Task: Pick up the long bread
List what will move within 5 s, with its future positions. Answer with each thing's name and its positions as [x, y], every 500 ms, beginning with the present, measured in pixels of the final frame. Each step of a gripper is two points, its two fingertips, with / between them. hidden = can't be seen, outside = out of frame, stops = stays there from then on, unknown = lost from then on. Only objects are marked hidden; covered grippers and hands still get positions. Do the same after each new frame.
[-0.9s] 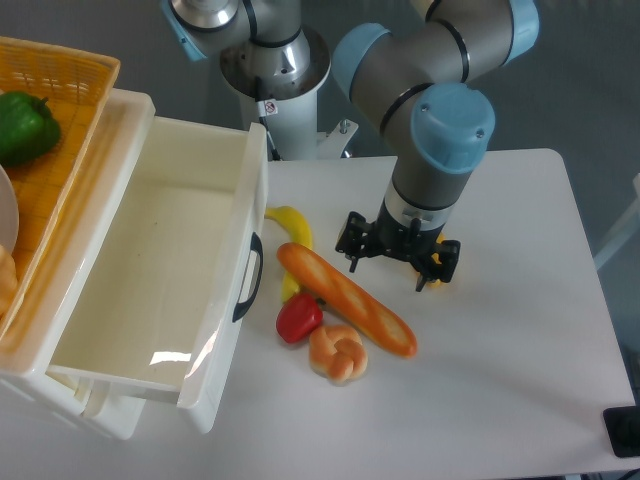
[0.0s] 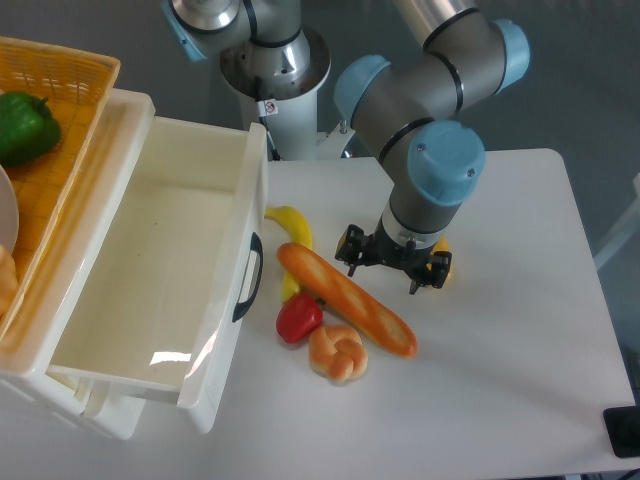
gripper: [410, 289]/[354, 271] [397, 295]/[343, 293] [386, 302]/[334, 303] [376, 299]/[326, 300] [378, 298]/[328, 300] [385, 300]/[335, 305] [391, 298]/[342, 306] [389, 300]/[340, 311] [390, 299]/[343, 314] [384, 300]/[337, 316] [373, 306]/[352, 313]

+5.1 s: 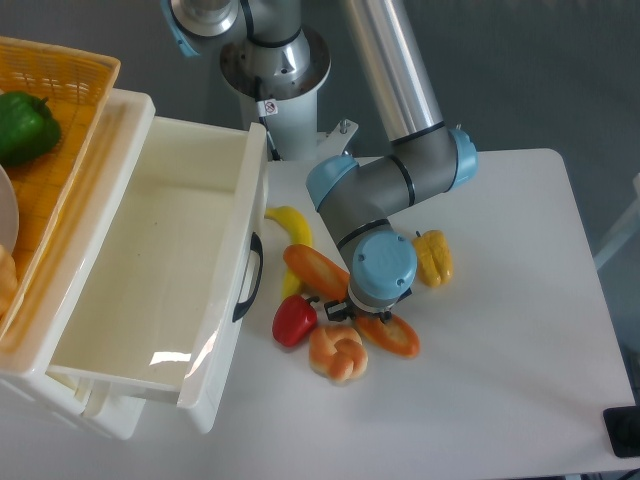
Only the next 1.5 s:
long bread baguette: [351, 300] [358, 304] [362, 302] [366, 299]
gripper: [369, 307]/[356, 311] [372, 313]/[372, 313] [371, 304]/[371, 304] [372, 306]/[372, 306]

